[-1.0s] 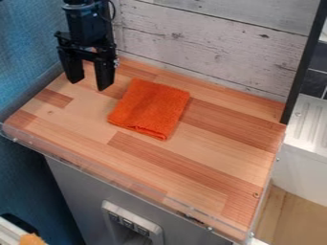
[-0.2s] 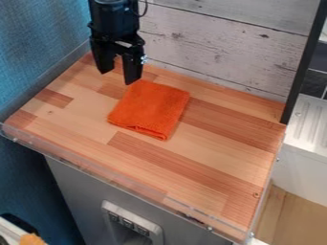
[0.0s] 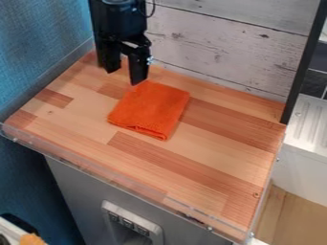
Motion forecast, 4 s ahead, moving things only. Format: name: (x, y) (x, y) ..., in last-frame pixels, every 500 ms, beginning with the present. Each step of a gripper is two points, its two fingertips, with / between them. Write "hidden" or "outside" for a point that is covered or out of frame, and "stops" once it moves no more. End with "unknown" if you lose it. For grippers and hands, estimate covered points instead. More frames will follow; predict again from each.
orange folded cloth: (150, 108) (150, 108) (150, 108) (150, 108) (150, 108) (152, 114) (156, 122) (161, 133) (163, 138)
black robot gripper: (113, 70)/(138, 83) (125, 69)/(147, 82) (142, 75)/(154, 82) (150, 91)/(155, 93) (151, 102)/(155, 103) (154, 111)/(157, 112) (157, 120)/(161, 122) (161, 132)/(165, 133) (162, 136)/(167, 137)

